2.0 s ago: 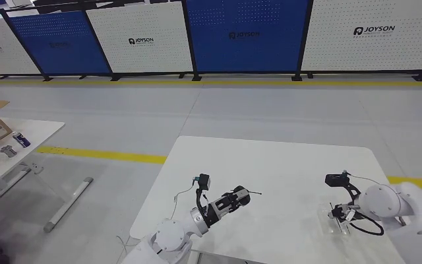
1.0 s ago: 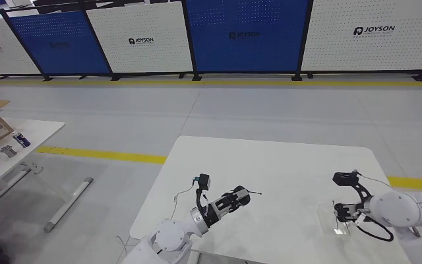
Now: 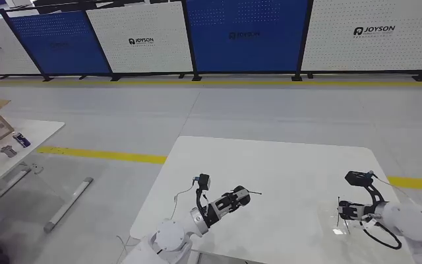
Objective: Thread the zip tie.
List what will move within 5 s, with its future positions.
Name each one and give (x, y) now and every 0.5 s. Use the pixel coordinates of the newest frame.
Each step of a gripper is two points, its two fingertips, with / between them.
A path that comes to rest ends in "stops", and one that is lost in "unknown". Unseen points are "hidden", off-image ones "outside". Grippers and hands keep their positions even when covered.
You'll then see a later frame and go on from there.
black zip tie: (246, 191) (246, 191) (246, 191) (246, 191) (246, 191) (246, 191) (246, 191) (251, 196) (259, 202) (263, 211) (265, 207)
black zip tie: (339, 212) (344, 201) (347, 199) (347, 200) (343, 204) (341, 206) (339, 204) (334, 205) (328, 207) stops
robot's left gripper: (249, 189)/(249, 189) (249, 189)/(249, 189) (249, 189)/(249, 189) (249, 189)/(249, 189) (249, 189)/(249, 189) (249, 189)/(249, 189) (249, 189)/(249, 189) (249, 189)/(249, 189) (264, 203)/(264, 202) (268, 209)/(268, 209) (270, 206)/(270, 206)
robot's right gripper: (337, 210)/(338, 210) (344, 199)/(344, 199) (346, 196)/(347, 196) (346, 198)/(347, 198) (340, 206)/(340, 206) (345, 200)/(345, 200) (341, 203)/(342, 204) (328, 205)/(328, 205) stops

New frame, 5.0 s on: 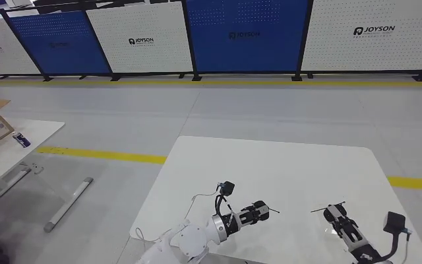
black zip tie: (328, 207) (323, 210) (320, 212) (317, 213) (313, 215) (310, 217) (309, 212) (306, 213) (302, 211) (302, 207) (300, 207)
blue drink can: (21, 139) (21, 139) (21, 139) (21, 139) (21, 139) (21, 139) (21, 139) (21, 139) (21, 139) (20, 137) (11, 129)
robot's right gripper: (328, 205)/(328, 205) (324, 207)/(324, 207) (319, 210)/(320, 210) (319, 209)/(319, 209) (312, 215)/(312, 215) (313, 212)/(313, 212) (309, 210)/(309, 210) (302, 212)/(302, 212) (302, 211)/(302, 211) (302, 204)/(302, 205) (300, 205)/(300, 205)

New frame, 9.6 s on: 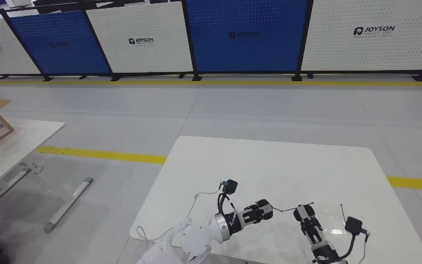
robot's right gripper: (298, 205)/(298, 205) (304, 203)/(304, 204) (299, 203)/(299, 203) (298, 203)/(298, 203) (297, 202)/(298, 202) (293, 203)/(293, 203) stops

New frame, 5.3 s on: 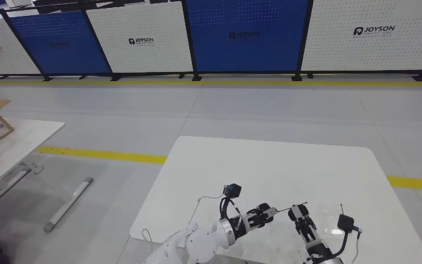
black zip tie: (291, 208) (291, 208) (289, 209) (285, 211) stops

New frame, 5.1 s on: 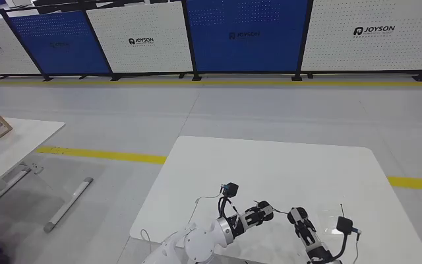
black zip tie: (267, 206) (269, 208) (268, 207) (260, 197) (255, 191) (255, 190) (258, 193) (262, 195) (266, 198) (268, 201) (270, 203)
black zip tie: (283, 212) (284, 213) (282, 214) (283, 201) (277, 191) (277, 190) (281, 192) (285, 195) (289, 197) (292, 201) (295, 205)
robot's left gripper: (274, 206)/(274, 206) (277, 209)/(277, 209) (276, 208)/(276, 208) (267, 196)/(267, 196) (262, 191)/(262, 191) (260, 189)/(260, 188) (262, 188)/(262, 188) (267, 192)/(267, 192) (272, 197)/(272, 197) (274, 200)/(274, 199) (276, 202)/(276, 202)
robot's right gripper: (291, 208)/(291, 208) (292, 207)/(292, 207) (289, 207)/(289, 208) (294, 210)/(300, 215) (293, 209)/(302, 215) (282, 213)/(302, 215) (274, 215)/(301, 214) (273, 212)/(301, 212) (277, 208)/(290, 208) stops

